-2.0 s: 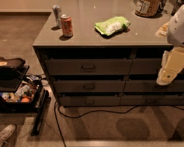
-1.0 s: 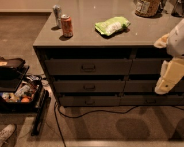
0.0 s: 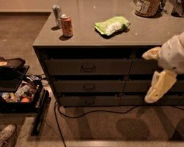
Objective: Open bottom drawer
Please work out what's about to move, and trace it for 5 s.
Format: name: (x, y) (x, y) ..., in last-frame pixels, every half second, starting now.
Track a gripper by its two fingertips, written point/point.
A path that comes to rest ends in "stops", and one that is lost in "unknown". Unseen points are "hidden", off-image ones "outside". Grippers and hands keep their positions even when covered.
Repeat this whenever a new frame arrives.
robot gripper: (143, 57)/(147, 100) (139, 61)/(142, 103) (134, 66)/(137, 106) (131, 73)/(132, 109) (127, 78)/(126, 113) (118, 80)/(126, 115) (108, 80)/(121, 117) (108, 83)/(116, 116) (108, 85)/(111, 115) (108, 88)/(108, 117) (107, 91)/(105, 119)

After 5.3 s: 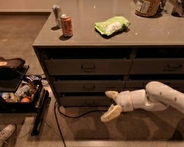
robot gripper: (106, 93)/(103, 120) (114, 99)/(106, 127) (117, 99)/(108, 127) (115, 101)/(109, 127) (114, 104)/(108, 126) (113, 103)/(106, 124) (112, 100)/(104, 121) (111, 97)/(101, 118) (111, 94)/(99, 116) (110, 94)/(96, 115) (109, 94)/(94, 114)

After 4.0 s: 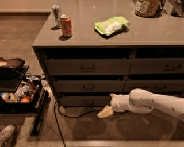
robot gripper: (111, 94)/(99, 116) (110, 94)/(96, 115) (109, 94)/(94, 114) (108, 95)/(92, 113) (108, 96)/(93, 114) (108, 97)/(93, 114) (108, 97)/(93, 113) (107, 97)/(92, 112) (104, 97)/(90, 111) (103, 98)/(89, 112) (101, 99)/(87, 112)

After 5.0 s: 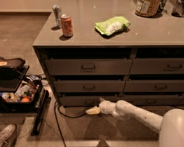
robot gripper: (101, 99)/(87, 112) (99, 99)/(85, 111) (98, 99)/(84, 110) (96, 98)/(83, 109) (96, 97)/(82, 107) (95, 95)/(81, 105) (95, 95)/(80, 104) (94, 94)/(79, 103) (94, 96)/(80, 105) stops

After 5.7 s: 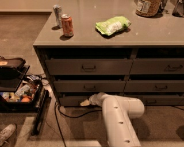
dark gray drawer: (90, 101) (90, 101) (90, 101) (89, 102) (89, 102) (89, 102) (89, 103) (89, 103) (89, 104) stops
robot gripper: (94, 95)/(81, 105) (93, 96)/(81, 104) (93, 96)/(83, 103) (94, 97)/(85, 103) (94, 97)/(85, 103) (94, 97)/(85, 103) (94, 98)/(85, 104) (94, 99)/(84, 106) (93, 102)/(81, 112) (93, 102)/(81, 113) (93, 104)/(81, 115)

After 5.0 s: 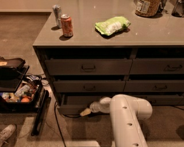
dark gray drawer: (89, 105) (89, 106) (89, 107) (89, 107) (89, 108) (89, 108) (89, 109) (89, 110) stops
robot gripper: (93, 104)/(81, 115) (94, 106)/(81, 116) (94, 108)/(81, 119) (94, 108)/(81, 119) (94, 109)/(80, 121) (94, 110)/(81, 121) (94, 112)/(81, 122) (93, 113)/(80, 123) (93, 114)/(80, 124) stops

